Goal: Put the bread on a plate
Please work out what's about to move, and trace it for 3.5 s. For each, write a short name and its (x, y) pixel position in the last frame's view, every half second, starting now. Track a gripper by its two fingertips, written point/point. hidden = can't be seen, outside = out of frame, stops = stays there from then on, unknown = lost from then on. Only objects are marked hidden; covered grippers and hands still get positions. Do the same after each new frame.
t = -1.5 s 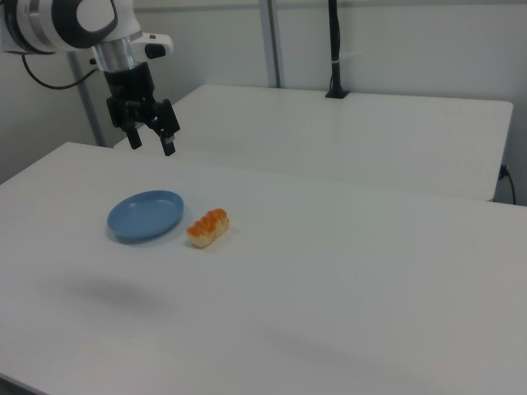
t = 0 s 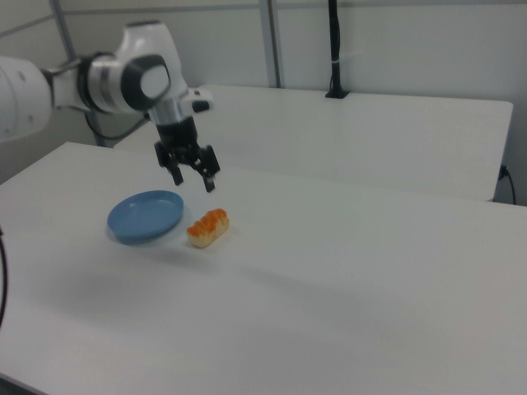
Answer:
orange-topped bread roll: (207, 228) (207, 228) (207, 228) (191, 219) (158, 202) (145, 204) (143, 212) (143, 212)
gripper: (212, 190)/(183, 185) (227, 218)/(202, 210) (222, 229)/(200, 221) (218, 222)/(211, 220) (179, 195)/(171, 193) (153, 209)/(140, 205) (162, 189)/(139, 183) (183, 161)/(154, 160)

